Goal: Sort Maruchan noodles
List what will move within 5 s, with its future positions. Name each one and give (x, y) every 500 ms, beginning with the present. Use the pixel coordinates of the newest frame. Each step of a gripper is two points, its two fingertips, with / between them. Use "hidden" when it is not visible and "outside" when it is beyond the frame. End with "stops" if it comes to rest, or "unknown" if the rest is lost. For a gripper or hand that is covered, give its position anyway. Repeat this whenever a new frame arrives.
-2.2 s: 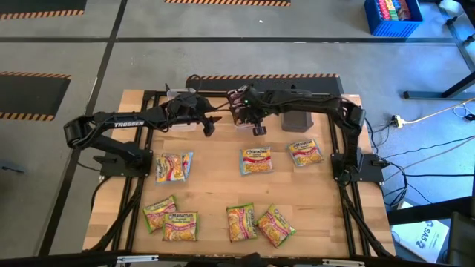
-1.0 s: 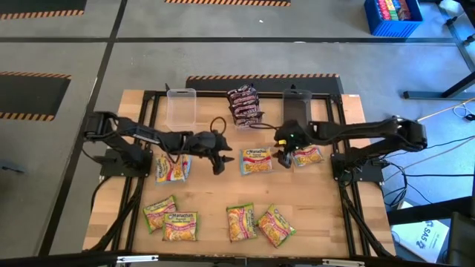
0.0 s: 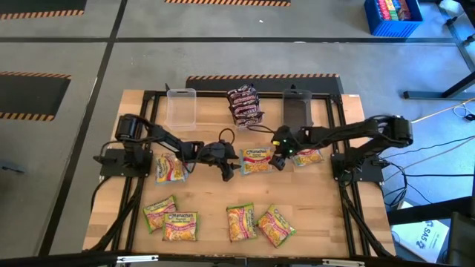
blue-edged Maruchan noodle packet: (256, 160) (256, 160) (254, 161) (252, 163) (250, 164) (249, 164) (249, 163) (251, 161) (250, 156) (249, 152) (249, 152)
robot's left gripper: (239, 159)/(241, 167) (238, 159)/(241, 167) (240, 159)/(242, 166) (239, 158)/(241, 166) (241, 162)/(242, 170) (242, 159)/(243, 167) (243, 158)/(245, 166) (237, 156)/(239, 165) (241, 152)/(243, 163) (246, 151)/(248, 161) (247, 153)/(248, 160)
robot's right gripper: (268, 163)/(273, 154) (267, 165)/(273, 157) (263, 163)/(269, 157) (258, 162)/(263, 157) (253, 163)/(256, 155) (253, 166)/(254, 157) (253, 165)/(253, 161) (252, 162)/(252, 158) (251, 156)/(251, 152) (249, 156)/(249, 150) (252, 162)/(251, 151)

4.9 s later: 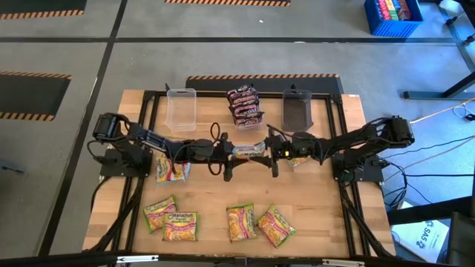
blue-edged Maruchan noodle packet: (249, 151) (249, 154) (249, 156) (249, 157) (252, 155) (261, 145) (274, 126) (287, 108) (292, 102) stops
robot's right gripper: (250, 158)/(249, 149) (256, 155)/(257, 142) (247, 162)/(246, 150) (244, 163)/(243, 154) (244, 159)/(244, 153) (273, 141)/(273, 136) (299, 105)/(302, 101) (294, 101)/(296, 97) (291, 104)/(293, 101) (290, 104)/(292, 100) (289, 100)/(291, 96)

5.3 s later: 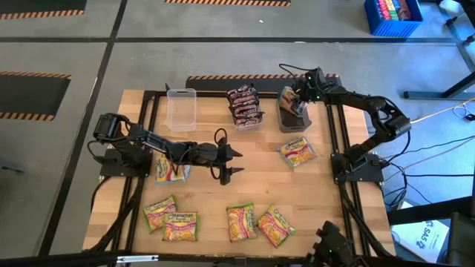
blue-edged Maruchan noodle packet: (298, 152) (298, 152) (298, 152) (289, 155) (277, 159) (266, 162) stops
robot's left gripper: (243, 156)/(244, 169) (243, 156)/(244, 169) (243, 156)/(245, 169) (243, 157)/(244, 169) (243, 157)/(244, 169) (243, 157)/(245, 169) (242, 155)/(245, 166) (241, 155)/(245, 163) (247, 159)/(252, 167) (251, 164)/(255, 173) (251, 164)/(254, 174)
robot's right gripper: (290, 100)/(296, 92) (290, 101)/(296, 93) (289, 144)/(293, 136) (296, 158)/(298, 153) (271, 166)/(273, 162) (257, 173)/(257, 168) (277, 168)/(279, 164) (280, 172)/(286, 164) (279, 169)/(285, 163) (273, 170)/(279, 165) (264, 169)/(269, 163)

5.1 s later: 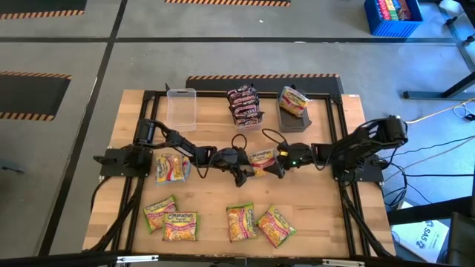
blue-edged Maruchan noodle packet: (262, 162) (260, 162) (259, 165) (262, 159) (262, 149) (260, 145) (256, 142) (253, 147) (252, 155) stops
robot's left gripper: (251, 164)/(254, 174) (252, 166)/(255, 175) (251, 170)/(253, 180) (244, 165)/(244, 176) (250, 151)/(251, 162) (255, 147)/(257, 160) (256, 147)/(257, 157) (255, 150)/(256, 157) (247, 157)/(248, 164) stops
robot's right gripper: (263, 170)/(267, 164) (259, 171)/(261, 164) (261, 171)/(261, 167) (266, 163)/(266, 158) (267, 155)/(267, 150) (264, 151)/(264, 146) (260, 150)/(259, 144) (257, 156)/(257, 145) (270, 158)/(270, 144) (252, 159)/(252, 143) (248, 167)/(247, 153)

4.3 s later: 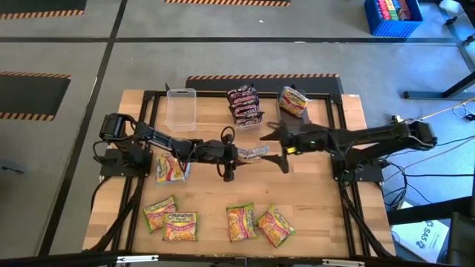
blue-edged Maruchan noodle packet: (252, 155) (252, 155) (252, 155) (270, 130) (289, 106) (293, 103) (294, 105) stops
robot's left gripper: (247, 156)/(247, 163) (246, 156)/(247, 163) (247, 156)/(247, 163) (243, 155)/(244, 164) (239, 156)/(240, 165) (239, 156)/(240, 165) (239, 156)/(240, 165) (240, 158)/(240, 167) (240, 158)/(241, 167) (240, 166)/(241, 175) (208, 171)/(211, 179)
robot's right gripper: (260, 157)/(260, 140) (248, 167)/(247, 151) (248, 163)/(247, 156) (258, 155)/(258, 150) (291, 110)/(293, 106) (290, 103)/(291, 99) (288, 110)/(290, 107) (290, 108)/(293, 100) (292, 106)/(296, 96) (272, 148)/(271, 135) (272, 184)/(269, 170)

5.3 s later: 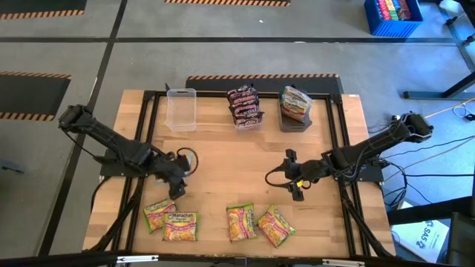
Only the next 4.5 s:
blue-edged Maruchan noodle packet: (170, 168) (170, 168) (170, 168) (170, 168) (170, 167) (181, 169) (212, 175) (242, 179) (250, 180) (259, 180)
robot's left gripper: (185, 178)/(187, 186) (167, 175)/(170, 183) (159, 177)/(162, 186) (164, 175)/(166, 184) (165, 175)/(167, 180) (170, 174)/(170, 174) (206, 176)/(206, 176) (239, 177)/(239, 178) (241, 174)/(241, 179) (246, 191)/(246, 198)
robot's right gripper: (274, 185)/(272, 172) (273, 183)/(272, 170) (272, 179)/(272, 166) (272, 178)/(272, 165) (272, 178)/(272, 165) (272, 178)/(272, 165) (272, 178)/(272, 165) (273, 178)/(273, 165) (272, 173)/(274, 160) (264, 170)/(265, 159)

